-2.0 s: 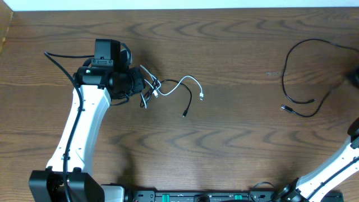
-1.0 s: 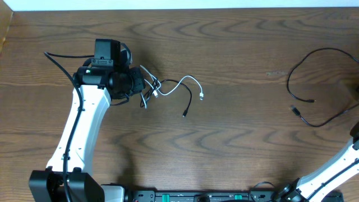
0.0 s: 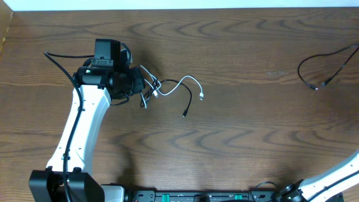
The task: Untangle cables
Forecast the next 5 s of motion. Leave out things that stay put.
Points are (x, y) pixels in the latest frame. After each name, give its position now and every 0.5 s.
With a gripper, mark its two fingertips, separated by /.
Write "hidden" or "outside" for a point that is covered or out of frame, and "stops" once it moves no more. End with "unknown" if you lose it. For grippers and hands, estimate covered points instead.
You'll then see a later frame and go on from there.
white cable: (168, 87) (168, 87) (168, 88) (168, 88) (168, 88) (168, 88) (168, 88) (169, 87) (176, 89) (200, 101) (200, 101)
coiled black cable: (164, 94) (164, 94) (164, 94) (164, 94) (164, 94) (164, 94) (164, 94) (165, 94) (170, 97) (191, 108) (191, 108)
robot's left gripper: (141, 84)/(142, 83) (141, 85)/(142, 84) (141, 85)/(142, 84) (141, 85)/(142, 84) (141, 85)/(142, 85) (141, 85)/(142, 85) (141, 86)/(142, 85) (141, 85)/(142, 85) (159, 76)/(160, 76) (163, 81)/(179, 86) (133, 80)/(150, 78)
robot's right gripper: outside outside outside outside outside outside outside (351, 87)/(351, 88) (302, 54)/(306, 56) (235, 54)/(246, 52) (201, 74)/(212, 69)

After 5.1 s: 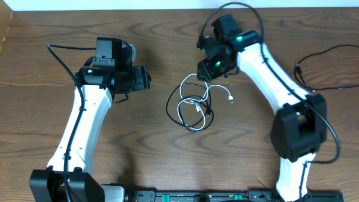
white cable: (200, 100) (201, 90) (213, 54) (261, 36) (254, 31) (276, 46) (318, 63) (333, 74) stops
coiled black cable: (191, 108) (192, 105) (200, 93) (210, 81) (215, 75) stops
robot's right gripper: (199, 78)/(209, 73) (203, 82)/(203, 82) outside outside outside outside outside outside (296, 33)/(310, 37) (231, 64)/(244, 61) (195, 80)/(204, 73)

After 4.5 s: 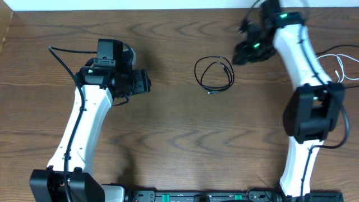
coiled black cable: (215, 75) (215, 75) (214, 75) (213, 73) (183, 63) (169, 63) (169, 63) (169, 63) (169, 63) (174, 71) (176, 74)
robot's left gripper: (133, 85)/(150, 82) (133, 85)/(150, 82) (133, 85)/(150, 82) (133, 85)/(150, 82) (140, 75)/(156, 72) (136, 81)/(152, 77) (138, 64)/(154, 60) (140, 74)/(154, 71) (150, 78)/(156, 77) (151, 78)/(152, 78) (156, 61)/(158, 61)
robot's right gripper: (231, 64)/(244, 61) (195, 80)/(204, 73) (191, 81)/(197, 76) (194, 74)/(194, 74) (192, 7)/(192, 7) (192, 28)/(195, 26) (213, 46)/(220, 43) (238, 50)/(245, 49) (238, 50)/(245, 49) (237, 50)/(245, 49) (228, 53)/(236, 52)

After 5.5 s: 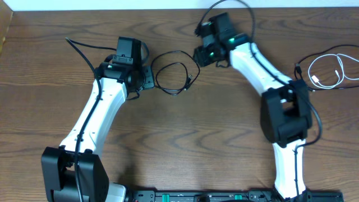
coiled black cable: (176, 74) (176, 74) (176, 74) (178, 68) (180, 63) stops
robot's left gripper: (140, 80)/(149, 79) (135, 83)/(144, 81) (135, 84)/(144, 82) (135, 84)/(144, 82) (135, 84)/(144, 82) (134, 82)/(146, 80) (126, 84)/(139, 81) (106, 90)/(118, 84) stops
robot's right gripper: (193, 59)/(202, 55) (181, 68)/(189, 63) (187, 58)/(195, 53) (192, 60)/(194, 60) (196, 43)/(196, 43) (203, 24)/(204, 24) (190, 59)/(195, 57) (161, 81)/(166, 73) (154, 71)/(160, 62) (155, 73)/(161, 65) (157, 75)/(161, 71)

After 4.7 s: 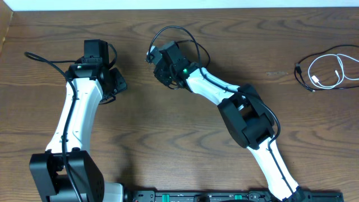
coiled black cable: (182, 66) (182, 64) (180, 60) (180, 52) (222, 41) (270, 35) (269, 38) (269, 38) (269, 39) (267, 41) (285, 38)
robot's right gripper: (155, 72)/(160, 66) (158, 74)/(160, 72) (163, 59)/(163, 59) (175, 30)/(175, 30) outside outside (294, 7)/(301, 9) (267, 13)/(278, 20) (263, 17)/(267, 30) (258, 19)/(258, 19) (280, 1)/(280, 1)

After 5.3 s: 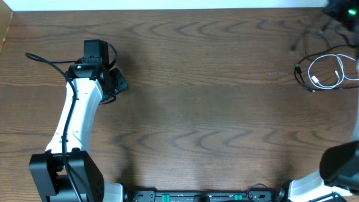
coiled black cable: (312, 34) (352, 83) (350, 82) (344, 80) stops
robot's left gripper: (109, 91)/(121, 84) (109, 91)/(121, 84) (109, 92)/(121, 86) (109, 87)/(121, 81) (129, 68)/(143, 66) (126, 95)/(143, 94) (116, 93)/(139, 91) (102, 100)/(132, 98) stops
robot's right gripper: outside outside outside (343, 34)/outside (269, 33)/(292, 31) (261, 58)/(287, 58) (269, 57)/(298, 57) (279, 79)/(313, 78) (277, 93)/(310, 93) (276, 97)/(309, 96) (275, 94)/(309, 92)

